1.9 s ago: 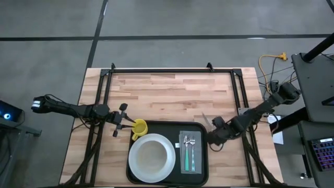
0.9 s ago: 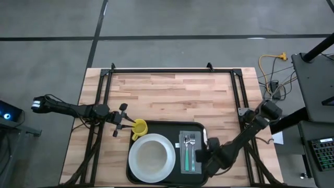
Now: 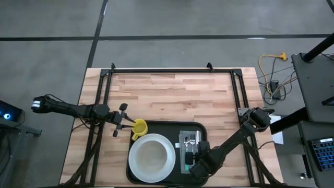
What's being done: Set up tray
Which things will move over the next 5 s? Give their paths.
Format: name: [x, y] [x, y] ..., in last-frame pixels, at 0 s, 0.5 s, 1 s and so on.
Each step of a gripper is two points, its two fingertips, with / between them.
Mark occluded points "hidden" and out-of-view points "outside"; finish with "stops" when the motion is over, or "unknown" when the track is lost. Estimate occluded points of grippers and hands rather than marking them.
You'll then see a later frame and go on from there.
robot's right gripper: [198, 158]/[199, 158] [198, 157]/[198, 157] [197, 156]/[198, 156] [198, 158]/[198, 158] [196, 158]/[199, 158] [197, 158]/[199, 158] [197, 157]/[200, 157] [195, 153]/[197, 153] [193, 155]/[196, 154] [187, 152]/[188, 149] [188, 152]/[187, 149]

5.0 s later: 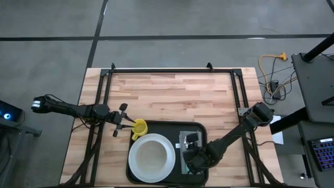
robot's right gripper: [188, 152]/[187, 149] [188, 152]/[186, 150] [191, 153]/[190, 151] [197, 148]/[196, 145] [205, 141]/[204, 139] [219, 151]/[217, 148] [227, 146]/[225, 143] [233, 142]/[231, 139] [236, 144]/[234, 142] [230, 147]/[228, 145] [228, 148]/[226, 146]

